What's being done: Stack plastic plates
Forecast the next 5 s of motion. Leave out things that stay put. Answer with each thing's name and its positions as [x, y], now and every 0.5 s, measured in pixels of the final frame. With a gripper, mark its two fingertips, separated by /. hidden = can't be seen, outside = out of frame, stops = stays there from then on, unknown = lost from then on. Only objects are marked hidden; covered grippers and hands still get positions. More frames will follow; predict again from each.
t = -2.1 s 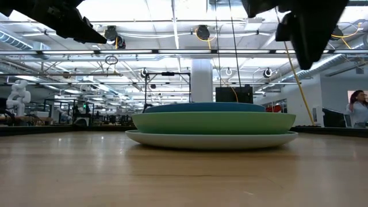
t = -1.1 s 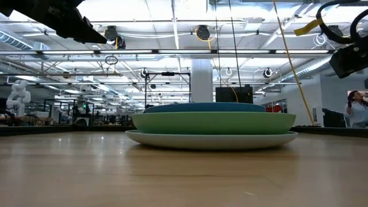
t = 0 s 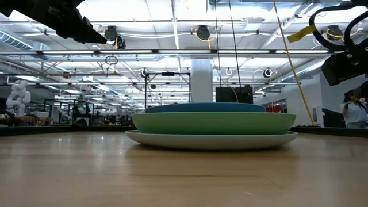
translucent pink plate: hidden hidden [363, 97] [265, 51] [221, 76] hidden hidden hidden hidden hidden hidden
blue plate: [205, 112] [205, 112] [205, 112] [205, 112] [205, 112] [205, 112] [205, 112] [205, 112] [196, 113] [181, 113] [158, 115]
deep green plate: [213, 125] [213, 125] [213, 125] [213, 125] [213, 125] [213, 125] [213, 125] [213, 125] [202, 125] [183, 124] [161, 124]
white plate: [212, 140] [212, 140] [212, 140] [212, 140] [212, 140] [212, 140] [212, 140] [212, 140] [200, 138] [180, 136] [165, 135]
robot's left gripper: [106, 41]/[104, 40] [106, 41]/[104, 40] [106, 41]/[104, 40] [107, 38]/[105, 37] [107, 38]/[106, 37] [108, 37]/[106, 36] [111, 45]/[110, 44] [119, 63]/[117, 61] [113, 78]/[110, 76] [115, 75]/[113, 73] [119, 67]/[115, 66]
robot's right gripper: outside outside outside [277, 47]/[277, 47] [238, 81]/[238, 81] [232, 92]/[236, 97] [238, 88]/[238, 93] [308, 77]/[301, 84] [319, 138]/[318, 138] [241, 135]/[241, 135] [190, 102]/[190, 102]

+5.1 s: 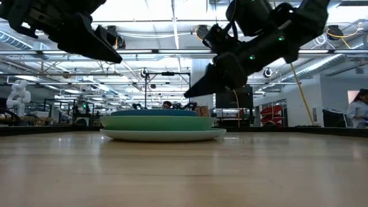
robot's left gripper: [119, 61]/[116, 60] [102, 32]/[98, 31] [93, 20]/[91, 19] [89, 29]/[87, 27] [89, 52]/[87, 51] [87, 57]/[85, 55] [87, 53]/[85, 51] stops
robot's right gripper: [186, 96]/[186, 96] [202, 81]/[202, 81] [234, 65]/[234, 65] [254, 65]/[254, 65] [262, 70]/[262, 70] [266, 71]/[266, 71] [266, 73]/[266, 73] [270, 88]/[270, 88] stops

